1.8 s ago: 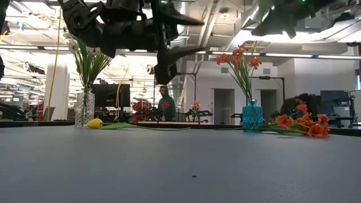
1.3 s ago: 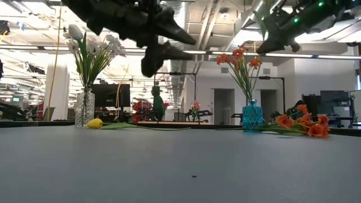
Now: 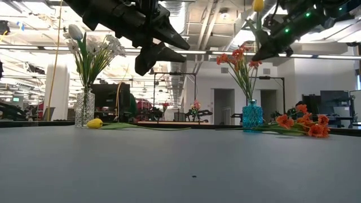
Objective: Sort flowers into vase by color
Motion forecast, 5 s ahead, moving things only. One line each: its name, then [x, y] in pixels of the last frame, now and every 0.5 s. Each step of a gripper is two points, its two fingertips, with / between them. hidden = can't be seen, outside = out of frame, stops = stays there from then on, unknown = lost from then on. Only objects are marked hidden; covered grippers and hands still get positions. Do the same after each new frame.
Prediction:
yellow tulip: [257, 36] [253, 46] [248, 56] [247, 65] [249, 65] [249, 65] [249, 65] [247, 66] stops
orange flower bunch: [292, 125] [292, 125] [292, 125] [292, 125] [292, 125] [292, 125] [292, 125] [293, 126] [294, 127] [298, 123] [287, 109]
robot's left gripper: [186, 59]/[189, 49] [185, 60]/[188, 50] [185, 60]/[188, 49] [182, 63]/[186, 53] [167, 86]/[171, 79] [157, 79]/[161, 77] [157, 99]/[160, 99] [167, 91]/[170, 90] [164, 93]/[168, 92] [165, 92]/[168, 90] [191, 71]/[194, 64]
robot's right gripper: [252, 60]/[253, 60] [251, 70]/[251, 70] [247, 76]/[249, 77] [258, 86]/[265, 88] [269, 69]/[273, 79] [276, 53]/[274, 68] [276, 66]/[276, 76] [262, 106]/[270, 105] [265, 132]/[272, 129] [272, 126]/[272, 126] [275, 111]/[275, 111]

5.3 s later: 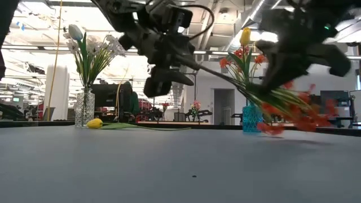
orange flower bunch: [270, 101] [258, 101] [255, 98] [257, 94] [253, 61] hidden hidden hidden hidden hidden hidden
robot's left gripper: [192, 82]/[197, 70] [203, 78]/[208, 62] [200, 87]/[200, 87] [201, 92]/[201, 92] [218, 69]/[218, 69] [231, 11]/[231, 11] outside outside [234, 4]/outside [211, 35]/[214, 17] [196, 53]/[203, 40]
robot's right gripper: [262, 96]/[262, 96] [242, 93]/[242, 93] [243, 91]/[241, 89] [260, 61]/[254, 58] outside/[283, 20] outside/[290, 6] outside/[239, 8] outside/[224, 6] outside/[225, 1] [257, 3]/[256, 5] [280, 45]/[280, 46]

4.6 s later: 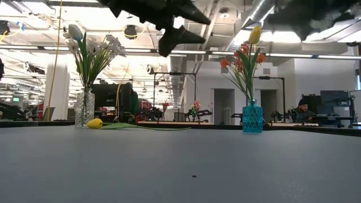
orange flower bunch: hidden [283, 27] [279, 33] [271, 43] [263, 52] [259, 62] [259, 68] [261, 69] [263, 69] [264, 69] [266, 69]
robot's left gripper: [207, 39]/[211, 22] [196, 53]/[203, 40] [196, 53]/[203, 41] [193, 58]/[199, 46] [192, 59]/[199, 47] [191, 60]/[197, 49] [191, 60]/[198, 49] [174, 79]/[180, 72] [152, 106]/[154, 108] [145, 125]/[143, 128] [134, 131]/[134, 132]
robot's right gripper: [267, 18]/[267, 19] [278, 49]/[278, 50] [259, 63]/[260, 63] [254, 70]/[255, 70] [252, 79]/[253, 79] [251, 83]/[254, 84] [253, 93]/[260, 95] [263, 92]/[268, 97] [278, 79]/[280, 91] [284, 75]/[287, 89] [289, 74]/[290, 87]

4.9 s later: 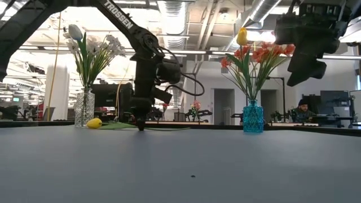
yellow tulip: [126, 126] [124, 106] [121, 85] [112, 75] [105, 70] [105, 71] hidden hidden hidden hidden hidden
robot's left gripper: [136, 130]/[135, 132] [141, 112]/[141, 112] [174, 76]/[174, 76] [178, 71]/[178, 71] [176, 67]/[176, 67] [176, 63]/[176, 63] [187, 69]/[187, 62] [209, 20]/[209, 13] outside outside outside
robot's right gripper: [289, 74]/[290, 87] [285, 51]/[280, 67] [260, 28]/[249, 40] [227, 59]/[220, 59] [231, 74]/[224, 71] [230, 74]/[228, 73] [251, 78]/[251, 78] [298, 40]/[298, 40] outside outside outside

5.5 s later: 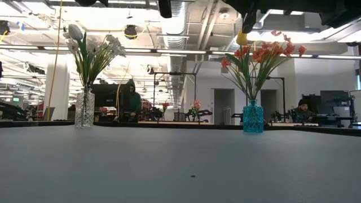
yellow tulip: hidden [196, 5] [197, 3] [197, 4] [200, 4] [225, 10] [262, 20] [299, 29] [304, 32] [313, 36] [317, 41]
robot's left gripper: outside [202, 3]/[202, 3] outside [203, 4]/[203, 4] [202, 7]/[202, 7] [195, 23]/[197, 14] [193, 29]/[196, 18] [190, 34]/[193, 23] [186, 40]/[189, 30] [183, 43]/[186, 34] [183, 44]/[186, 34]
robot's right gripper: outside outside/[221, 7] outside/[204, 1] outside/[191, 5] outside [228, 12]/[228, 13] [272, 40]/[272, 41] [289, 45]/[289, 45] [295, 47]/[296, 48] [307, 50]/[308, 50] [318, 55]/[319, 55]

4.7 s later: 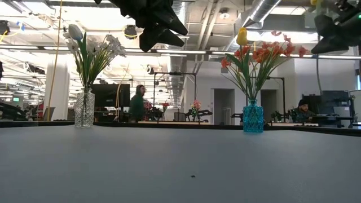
yellow tulip: [244, 67] [244, 67] [244, 67] [244, 67] [244, 67] [244, 67] [244, 67] [241, 67] [239, 68] [234, 69] [230, 71]
orange flower bunch: [268, 68] [268, 68] [268, 68] [268, 68] [268, 68] [268, 68] [268, 68] [264, 68] [260, 67] [255, 66] [250, 65]
yellow tulip: [318, 37] [317, 44] [307, 56] [300, 62] [303, 56] [312, 38] [312, 49] [298, 52] [283, 54] [273, 58] [264, 62]
robot's left gripper: [183, 44]/[186, 34] [183, 44]/[186, 34] [182, 44]/[184, 33] [180, 45]/[183, 35] [180, 46]/[183, 36] [180, 47]/[183, 37] [180, 47]/[183, 38] stops
robot's right gripper: [313, 51]/[313, 51] [312, 58]/[313, 58] [305, 67]/[306, 67] [294, 71]/[295, 71] [291, 66]/[292, 66] [301, 53]/[302, 53] [296, 62]/[297, 62] [281, 68]/[281, 69] [270, 63]/[270, 63] [261, 76]/[261, 76] [250, 80]/[254, 83]

